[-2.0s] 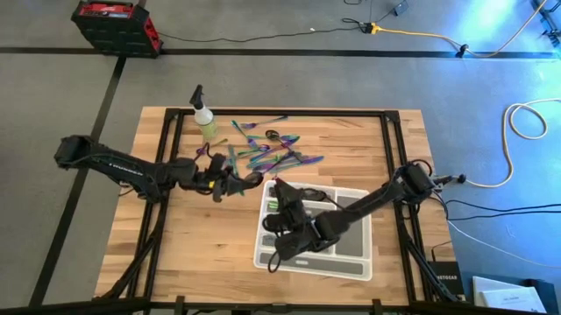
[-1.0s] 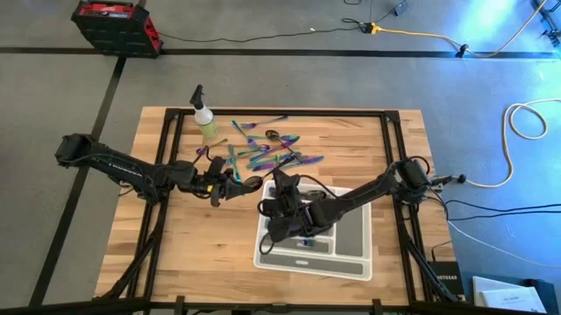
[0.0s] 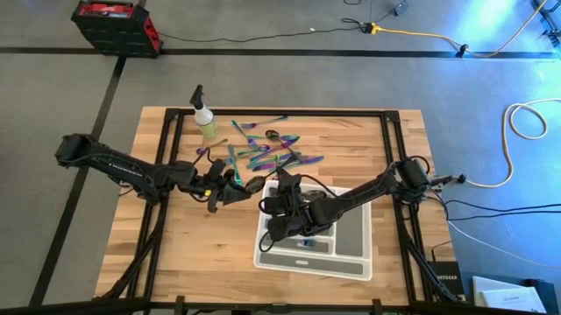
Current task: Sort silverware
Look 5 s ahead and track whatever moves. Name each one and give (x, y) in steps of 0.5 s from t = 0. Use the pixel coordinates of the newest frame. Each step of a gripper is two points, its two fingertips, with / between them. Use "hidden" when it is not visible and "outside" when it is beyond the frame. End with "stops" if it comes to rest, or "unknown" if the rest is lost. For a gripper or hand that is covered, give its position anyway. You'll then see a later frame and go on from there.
large black spoon: (271, 173) (273, 176) (278, 177) (283, 176) (282, 175) (275, 177) (271, 176) stops
robot's left gripper: (252, 195)/(251, 197) (253, 192)/(250, 199) (253, 192)/(250, 201) (258, 181)/(258, 194) (261, 189)/(261, 199) (265, 183)/(266, 193) (265, 178)/(267, 190) (273, 173)/(276, 185) (270, 166)/(275, 175) stops
robot's right gripper: (278, 167)/(278, 167) (278, 169)/(278, 169) (287, 170)/(287, 170) (282, 175)/(282, 175) (280, 175)/(280, 175) (268, 180)/(268, 180) (267, 173)/(267, 173) (267, 170)/(267, 170) stops

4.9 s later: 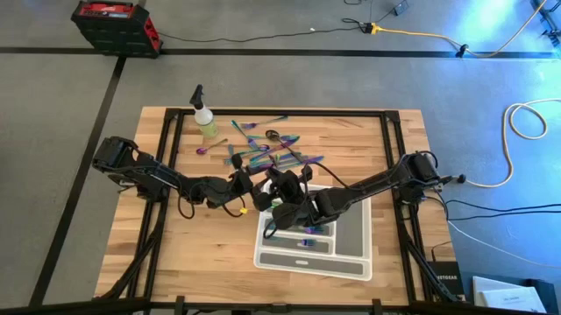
large black spoon: (273, 172) (273, 172) (273, 172) (272, 172) (270, 175) (274, 180) (290, 186) (300, 192) stops
robot's left gripper: (271, 169)/(274, 174) (272, 170)/(273, 173) (272, 170)/(273, 173) (272, 170)/(273, 173) (271, 169)/(273, 172) (274, 179)/(275, 182) (280, 186)/(280, 189) stops
robot's right gripper: (269, 167)/(269, 167) (269, 167)/(269, 167) (269, 168)/(269, 168) (268, 170)/(272, 168) (285, 175)/(290, 172) (321, 183)/(326, 180) (331, 185)/(336, 183) stops

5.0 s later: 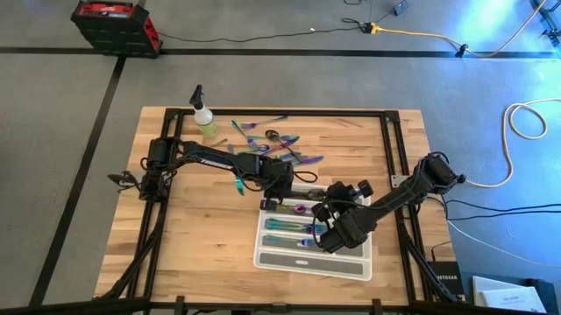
robot's left gripper: (280, 187)/(280, 191) (281, 189)/(281, 194) (289, 178)/(289, 184) (261, 157)/(262, 161) (255, 147)/(256, 151) (263, 148)/(264, 151) (260, 146)/(260, 150) (257, 146)/(258, 150) (257, 147)/(257, 148) (259, 147)/(259, 147) (263, 149)/(263, 149)
robot's right gripper: (332, 186)/(337, 183) (331, 187)/(336, 184) (332, 192)/(337, 189) (329, 192)/(334, 189) (327, 192)/(332, 189) (326, 191)/(331, 188) (326, 192)/(331, 189) (325, 192)/(330, 189) (325, 192)/(330, 189) (325, 191)/(330, 188) (319, 192)/(324, 189)

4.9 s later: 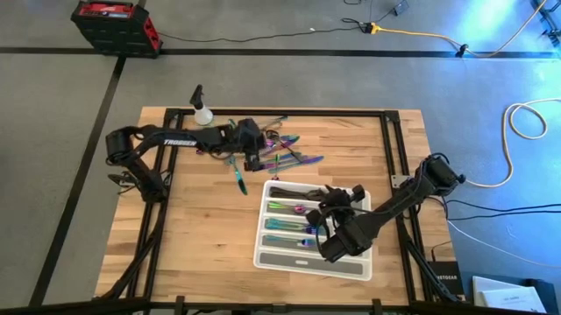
small iridescent spoon: (260, 147) (268, 173) (267, 189) (266, 196) stops
robot's left gripper: (262, 146)/(262, 146) (270, 168)/(270, 168) (269, 184)/(269, 184) (267, 188)/(267, 188) (268, 201)/(268, 201) (267, 198)/(267, 198) stops
robot's right gripper: (320, 189)/(325, 186) (317, 197)/(322, 194) (295, 212)/(300, 208) (274, 242)/(274, 237) (271, 223)/(271, 219) (275, 216)/(277, 208) (276, 212)/(279, 200) (277, 202)/(280, 193) (273, 202)/(277, 193) (274, 199)/(276, 196) (274, 198)/(274, 198)

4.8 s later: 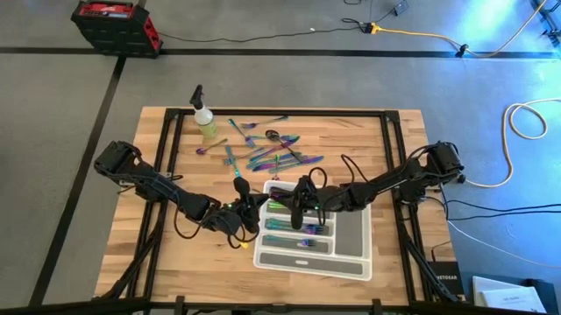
small iridescent spoon: (267, 199) (266, 201) (270, 201) (278, 200) (288, 199) (284, 205) (277, 205) stops
robot's left gripper: (269, 195)/(269, 195) (270, 197)/(270, 200) (270, 201)/(270, 210) (271, 206)/(271, 215) (273, 215)/(272, 224) (278, 214)/(276, 223) (283, 222)/(279, 231) (280, 219)/(276, 227) (279, 219)/(276, 227) (277, 223)/(276, 226) (277, 223)/(276, 226)
robot's right gripper: (275, 198)/(275, 198) (274, 200)/(274, 200) (272, 212)/(272, 212) (277, 213)/(277, 213) (294, 208)/(294, 208) (291, 234)/(291, 234) (279, 226)/(279, 226) (279, 225)/(279, 225) (282, 228)/(282, 228) stops

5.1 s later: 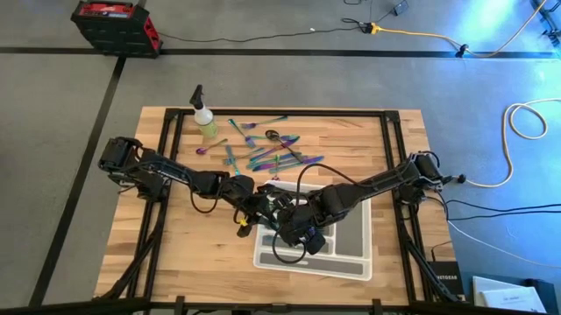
small iridescent spoon: (274, 204) (274, 204) (273, 204) (275, 203) (277, 202) (282, 201) (288, 203) (290, 207) stops
robot's left gripper: (277, 223)/(276, 226) (277, 224)/(277, 224) (277, 224)/(277, 224) (277, 220)/(277, 220) (278, 209)/(278, 209) (279, 200)/(279, 200) (287, 203)/(287, 203) (287, 205)/(287, 205) stops
robot's right gripper: (285, 228)/(285, 228) (285, 227)/(285, 227) (285, 227)/(283, 225) (284, 228)/(281, 221) (303, 220)/(301, 212) (305, 234)/(305, 226) stops

